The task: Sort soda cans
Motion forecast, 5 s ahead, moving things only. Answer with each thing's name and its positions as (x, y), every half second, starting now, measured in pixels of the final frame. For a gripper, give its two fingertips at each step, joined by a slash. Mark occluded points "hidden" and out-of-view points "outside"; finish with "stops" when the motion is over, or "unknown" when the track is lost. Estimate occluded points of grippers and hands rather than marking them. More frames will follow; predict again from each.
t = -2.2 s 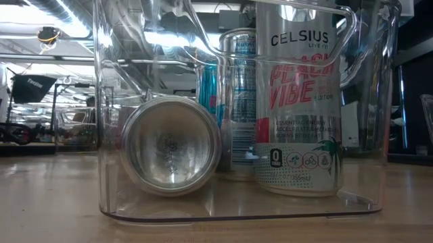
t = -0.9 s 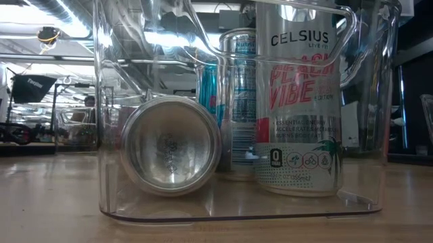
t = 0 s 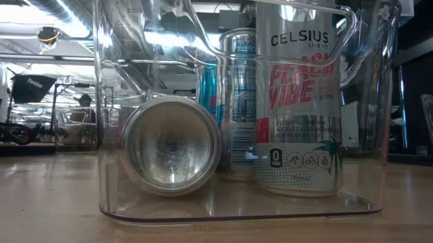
red soda can: hidden hidden hidden (64, 38) (122, 47) (123, 75) (125, 103) (126, 126) stops
left gripper: outside outside outside (60, 37)/(79, 32) (112, 44)/(135, 42) (116, 69)/(138, 67) (119, 94)/(140, 92) (122, 114)/(142, 112) (120, 115)/(144, 113) (117, 102)/(141, 97) (111, 73)/(135, 69)

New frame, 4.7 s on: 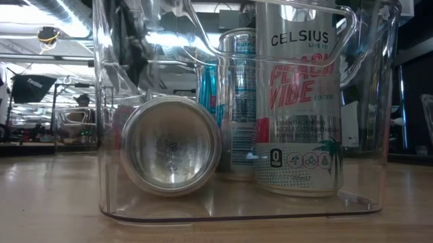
left gripper: (115, 93)/(138, 88) (108, 59)/(133, 57) (93, 39)/(117, 40) (79, 33)/(91, 32) (72, 42)/(65, 35) outside outside outside outside outside outside

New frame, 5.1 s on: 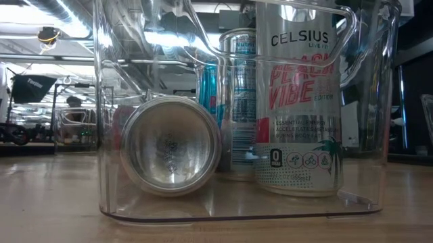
red soda can: hidden hidden hidden hidden hidden (93, 58) (101, 73) (101, 100) (94, 116) (91, 128) (91, 130)
left gripper: outside outside outside outside outside (98, 61)/(80, 57) (108, 73)/(88, 70) (107, 98)/(88, 96) (102, 109)/(81, 106) (101, 119)/(78, 117) (110, 101)/(89, 99)

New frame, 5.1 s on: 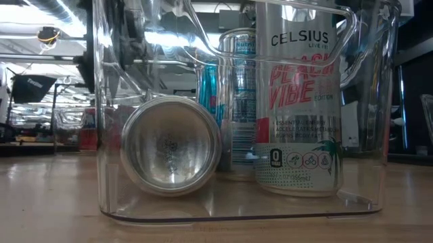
red soda can: (126, 128) (126, 128) (126, 128) (126, 128) (112, 128) (94, 128) (82, 123) (70, 119) (32, 115) (7, 113) (1, 113)
red soda can: (91, 130) (91, 130) (91, 130) (91, 130) (79, 130) (62, 127) (50, 120) (37, 112) hidden hidden hidden
clear plastic bin: (93, 130) (93, 130) (93, 130) (92, 130) (82, 130) (65, 128) (50, 121) (35, 113) (16, 119) (4, 122) (2, 123)
left gripper: (112, 96)/(92, 93) (87, 92)/(83, 90) (74, 117)/(61, 122) (73, 119)/(68, 121) (73, 120)/(70, 120) (60, 114)/(55, 114) (34, 97)/(28, 97) (8, 80)/(1, 80) outside outside outside

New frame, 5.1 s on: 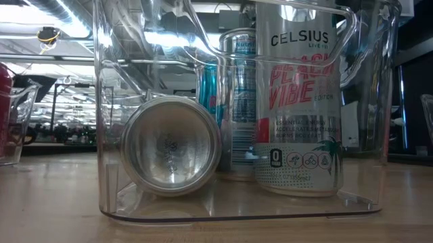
left gripper: outside outside outside (37, 69)/(30, 68) (26, 85)/(18, 84) (32, 83)/(24, 82) (61, 65)/(55, 64) (43, 76)/(36, 76) (43, 88)/(28, 89) (42, 99)/(20, 103) (43, 99)/(29, 99)

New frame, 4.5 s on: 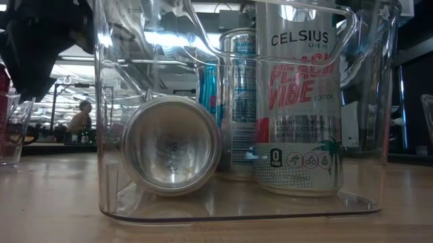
clear plastic bin: (245, 108) (245, 108) (245, 108) (245, 108) (245, 108) (245, 108) (245, 108) (245, 108) (244, 108) (237, 108) (208, 108)
white Celsius Peach Vibe can: (298, 93) (298, 93) (298, 93) (298, 93) (298, 93) (298, 93) (298, 93) (298, 93) (297, 93) (291, 93) (275, 93)
silver aluminium can: (172, 145) (172, 145) (172, 145) (172, 145) (172, 145) (172, 145) (172, 145) (172, 145) (172, 145) (166, 145) (145, 144)
silver can with nutrition label: (242, 105) (242, 105) (242, 105) (242, 105) (242, 105) (242, 105) (242, 105) (242, 105) (242, 105) (239, 105) (230, 104)
left gripper: (42, 99)/(20, 103) (43, 99)/(29, 99) (45, 99)/(38, 95) (105, 102)/(95, 99) (161, 105)/(149, 103) outside outside outside outside outside outside
right gripper: outside outside outside outside outside outside outside outside outside (325, 60)/(378, 69) (304, 37)/(332, 39)

